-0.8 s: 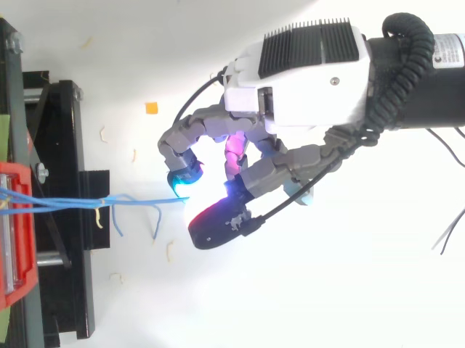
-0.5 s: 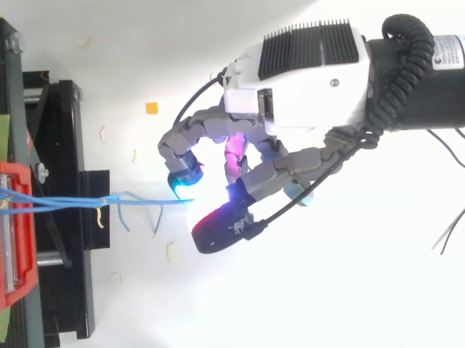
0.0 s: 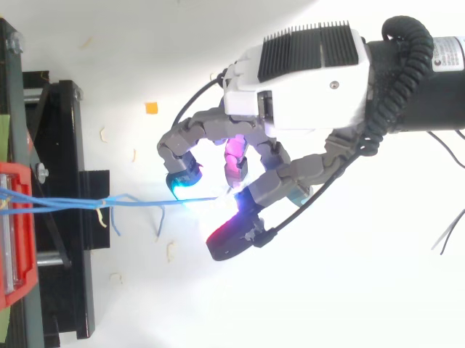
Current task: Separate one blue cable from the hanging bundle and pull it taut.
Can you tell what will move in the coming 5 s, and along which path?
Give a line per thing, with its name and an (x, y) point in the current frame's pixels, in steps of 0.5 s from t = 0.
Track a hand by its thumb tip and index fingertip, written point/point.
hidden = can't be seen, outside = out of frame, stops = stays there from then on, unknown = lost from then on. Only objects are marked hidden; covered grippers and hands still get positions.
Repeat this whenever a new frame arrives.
blue cable: (118, 202) (118, 202) (117, 202) (117, 201) (116, 201) (117, 200) (118, 199) (119, 198) (119, 198) (121, 201) (132, 200)
five-fingered robot hand: (211, 250)/(185, 203) (188, 244)/(185, 203) (192, 244)/(185, 202) (195, 244)/(185, 202) (198, 244)/(185, 201) (201, 243)/(187, 199) (203, 242)/(189, 197) (205, 241)/(191, 196) (205, 243)/(191, 199) (207, 251)/(192, 203) (229, 250)/(214, 201)

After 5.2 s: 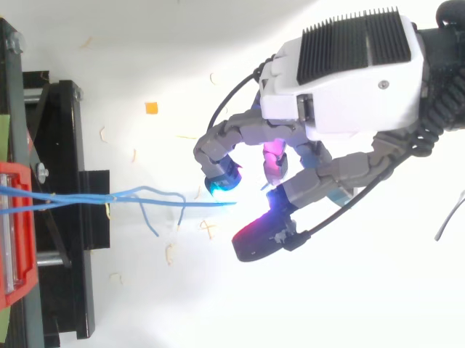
blue cable: (137, 200) (147, 204) (144, 208) (142, 216) (138, 220) (134, 222) (134, 223) (134, 222) (134, 225) stops
five-fingered robot hand: (238, 250)/(222, 200) (259, 246)/(244, 196) (251, 271)/(236, 224) (243, 307)/(226, 258) (238, 315)/(218, 268) (222, 326)/(200, 282) (214, 334)/(192, 291) (214, 333)/(192, 290) (213, 338)/(191, 295) (211, 341)/(188, 298) (209, 344)/(185, 301)

